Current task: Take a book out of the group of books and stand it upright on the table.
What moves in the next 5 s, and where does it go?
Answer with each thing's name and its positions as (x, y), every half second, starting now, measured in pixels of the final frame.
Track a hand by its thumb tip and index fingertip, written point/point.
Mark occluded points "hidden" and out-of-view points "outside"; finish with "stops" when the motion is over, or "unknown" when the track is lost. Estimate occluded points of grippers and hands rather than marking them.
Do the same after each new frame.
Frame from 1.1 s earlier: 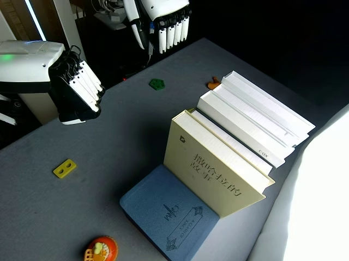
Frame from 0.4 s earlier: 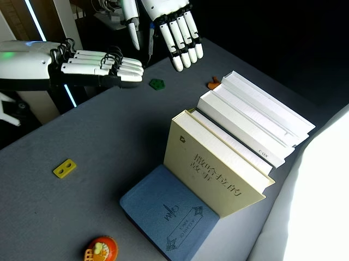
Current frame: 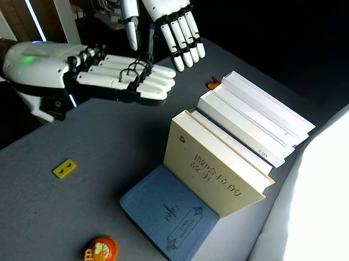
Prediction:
black hardcover book: (218, 159) (218, 159) (218, 159) (218, 159) (210, 153) (194, 141) (184, 138) (178, 142) (175, 145) stops
left robot hand: (130, 79)/(175, 73) (159, 88)/(209, 87) (165, 96)/(198, 111) (166, 98)/(199, 114) (156, 90)/(189, 109) (134, 74)/(168, 96) (121, 77)/(150, 98) (109, 98)/(127, 116) (102, 94)/(118, 112) (95, 61)/(124, 85) (90, 30)/(131, 59)

